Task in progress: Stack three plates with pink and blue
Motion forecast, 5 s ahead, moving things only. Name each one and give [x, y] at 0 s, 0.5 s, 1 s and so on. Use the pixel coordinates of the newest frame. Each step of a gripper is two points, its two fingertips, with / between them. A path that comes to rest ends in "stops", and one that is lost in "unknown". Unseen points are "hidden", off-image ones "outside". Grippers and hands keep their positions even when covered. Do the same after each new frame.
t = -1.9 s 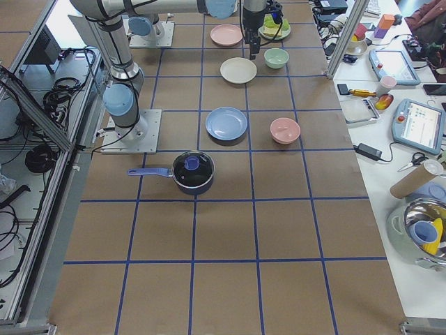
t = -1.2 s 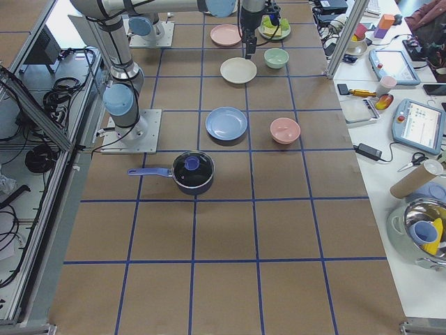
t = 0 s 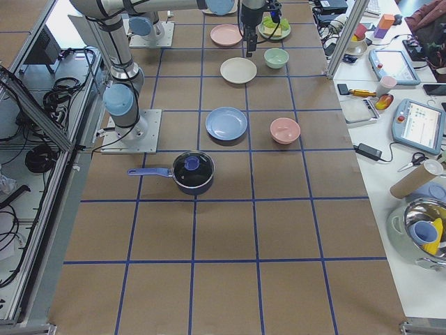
pink plate: [226, 35] [226, 35] [226, 35] [226, 35] [226, 35] [228, 36] [229, 36] [231, 37] [238, 36] [238, 41] [241, 54]
robot's left gripper: outside outside [222, 18]/[222, 26] [222, 32]/[221, 42] [222, 39]/[221, 47] [222, 44]/[222, 45] [224, 43]/[224, 44] [229, 42]/[229, 43] [237, 41]/[237, 42] [238, 51]/[238, 52] [238, 64]/[238, 64]
robot's right gripper: [245, 42]/[249, 57] [240, 44]/[244, 59] [238, 45]/[241, 60] [238, 55]/[242, 70] [237, 71]/[242, 86] [235, 89]/[240, 104] [232, 109]/[236, 124] [230, 120]/[233, 134] [229, 126]/[231, 139] [230, 129]/[231, 140] [231, 132]/[231, 143]

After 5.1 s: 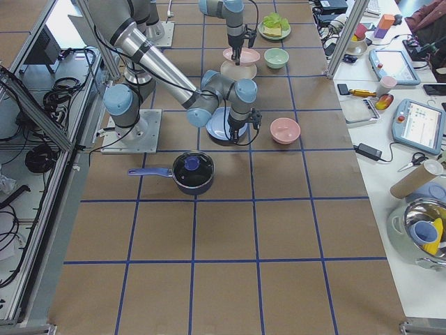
pink plate: [241, 56] [240, 61] [239, 66] stops
blue plate: [226, 124] [226, 124] [226, 124] [228, 124] [231, 124] [234, 120] [238, 113] [240, 102] [242, 87] [243, 72] [243, 63]
robot's left gripper: [238, 65]/[238, 66] [234, 71]/[233, 71] [235, 70]/[233, 74] [241, 55]/[238, 66] [243, 26]/[246, 36] outside/[245, 8] outside outside stops
robot's right gripper: [231, 133]/[231, 143] [227, 135]/[227, 144] [227, 137]/[227, 144] [230, 140]/[230, 142] [232, 140]/[232, 141] [235, 138]/[235, 138] [239, 129]/[239, 130] [243, 116]/[243, 117] [251, 98]/[251, 99] [253, 79]/[253, 79] [247, 73]/[247, 73]

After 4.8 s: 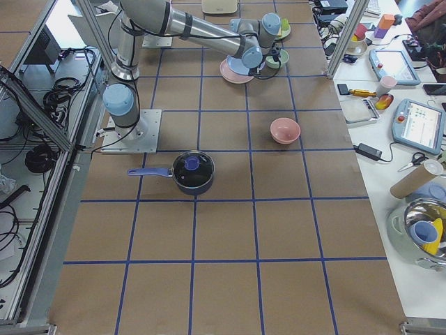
robot's right gripper: [250, 74]/[250, 75] [244, 74]/[245, 75] [242, 77]/[242, 78] [242, 77]/[243, 78] [245, 71]/[246, 80] [253, 64]/[256, 76] [260, 58]/[263, 72] [253, 57]/[256, 71] [240, 53]/[242, 67] [235, 48]/[237, 63] [233, 45]/[234, 60]

